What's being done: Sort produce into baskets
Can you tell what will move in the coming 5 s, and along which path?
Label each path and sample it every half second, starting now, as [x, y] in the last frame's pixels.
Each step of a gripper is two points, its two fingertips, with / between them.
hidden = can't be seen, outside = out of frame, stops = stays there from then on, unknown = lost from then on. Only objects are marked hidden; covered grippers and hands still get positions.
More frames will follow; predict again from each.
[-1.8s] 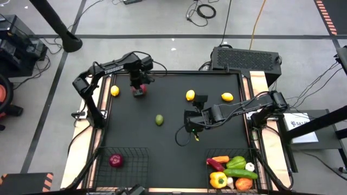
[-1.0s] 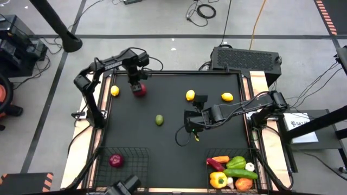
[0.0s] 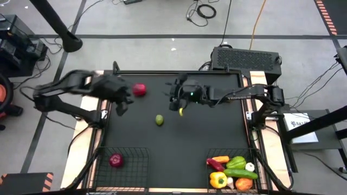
left gripper: [132, 102]/[133, 89] [139, 105]/[134, 96] [135, 103]/[133, 93] [130, 101]/[131, 90] [130, 97]/[130, 86] [132, 94]/[130, 84] stops
right gripper: [163, 93]/[165, 83] [155, 79]/[154, 69] [148, 86]/[150, 77] [141, 93]/[146, 85] [137, 96]/[144, 87] [134, 95]/[142, 86] [133, 100]/[139, 91] [132, 107]/[137, 98] [132, 115]/[136, 106] [131, 96]/[139, 88] [132, 95]/[139, 86]

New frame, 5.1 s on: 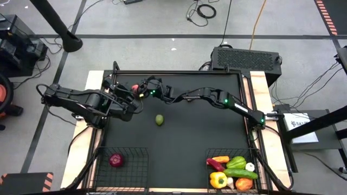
red pomegranate: [138, 90] [138, 91] [142, 94] [146, 96] [150, 99] [152, 100] stops
green lime: [159, 120] [159, 120] [160, 120] [161, 121] [161, 122] [164, 128] [165, 130] stops
left gripper: [134, 95]/[128, 83] [134, 95]/[128, 83] [137, 97]/[132, 87] [141, 100]/[136, 90] [145, 102]/[141, 93] [150, 103]/[153, 95] [154, 106]/[155, 99] [157, 110]/[154, 102] [155, 111]/[152, 99] stops
right gripper: [132, 94]/[139, 86] [133, 95]/[140, 86] [138, 104]/[144, 94] [143, 113]/[147, 103] [150, 121]/[152, 110] [164, 122]/[164, 112] [170, 118]/[170, 110] stops

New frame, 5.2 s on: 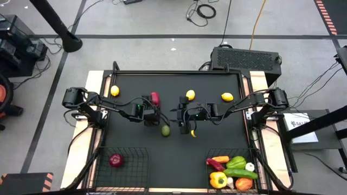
red pomegranate: [153, 99] [153, 99] [153, 99] [153, 99] [153, 99] [152, 104] [142, 129] [136, 156] [137, 162] [138, 165] [139, 166]
left gripper: [157, 113]/[154, 99] [155, 110]/[153, 97] [154, 108]/[153, 95] [153, 106]/[153, 94] [153, 106]/[153, 94] [152, 110]/[152, 98] [139, 134]/[143, 124] [132, 161]/[138, 151] [134, 167]/[141, 157] [136, 169]/[144, 156] [142, 161]/[147, 147]
right gripper: [170, 120]/[170, 111] [170, 120]/[170, 111] [170, 120]/[170, 111] [170, 120]/[170, 111] [170, 120]/[170, 111] [176, 117]/[176, 107] [184, 117]/[184, 108] [185, 118]/[185, 109] [185, 119]/[185, 109] [187, 114]/[187, 104] [188, 109]/[188, 98]

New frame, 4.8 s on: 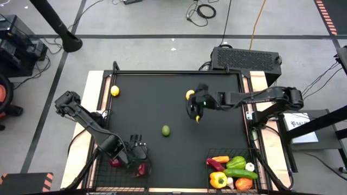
yellow lemon: [190, 95] [190, 95] [190, 95] hidden hidden hidden hidden [177, 129] [177, 133] [181, 136] [181, 138]
left gripper: [138, 171]/[145, 155] [147, 150]/[150, 138] [157, 129]/[155, 120] [157, 129]/[155, 120] [157, 129]/[155, 120] [157, 128]/[154, 119] [160, 132]/[157, 122] [166, 141]/[162, 130] [172, 146]/[166, 134] [177, 151]/[171, 136] [179, 149]/[175, 135]
right gripper: [188, 111]/[189, 100] [188, 106]/[188, 95] [189, 101]/[187, 89] [191, 101]/[188, 90] [191, 101]/[188, 91] [190, 104]/[186, 96] [184, 120]/[180, 111] [178, 136]/[173, 125] [177, 140]/[172, 129] [180, 143]/[177, 131] [180, 145]/[177, 133]

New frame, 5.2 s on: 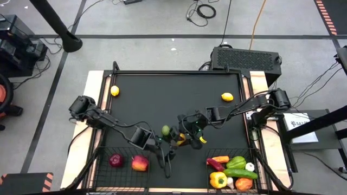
yellow lemon: [181, 139] [180, 139] [180, 139] [175, 143] [167, 149] [150, 159] [135, 170] [139, 179] [141, 182] stops
left gripper: [181, 146]/[177, 134] [182, 144]/[178, 134] [182, 144]/[178, 135] [176, 148]/[174, 138] [167, 154]/[168, 144] [150, 164]/[150, 154] [135, 173]/[135, 163] [138, 174]/[137, 161] [144, 165]/[141, 152] [152, 147]/[148, 134] [153, 146]/[149, 133]
right gripper: [179, 146]/[176, 134] [179, 146]/[176, 134] [179, 146]/[174, 133] [182, 144]/[176, 131] [186, 141]/[181, 128] [184, 138]/[180, 125] [179, 136]/[176, 122] [170, 137]/[168, 124] [167, 138]/[165, 125] stops

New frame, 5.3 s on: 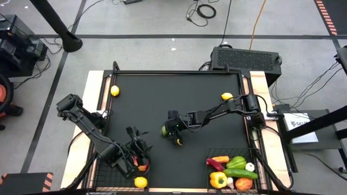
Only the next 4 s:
green lime: [165, 131] [169, 136] [162, 140] [157, 147] [156, 150] [155, 151] [155, 151] [158, 150] [165, 146]
right gripper: [166, 136]/[164, 126] [169, 140]/[167, 130] [169, 144]/[166, 134] [165, 149]/[163, 136] [161, 154]/[159, 140] [156, 158]/[155, 144] [154, 157]/[153, 146] [158, 154]/[157, 145] [170, 149]/[167, 140]

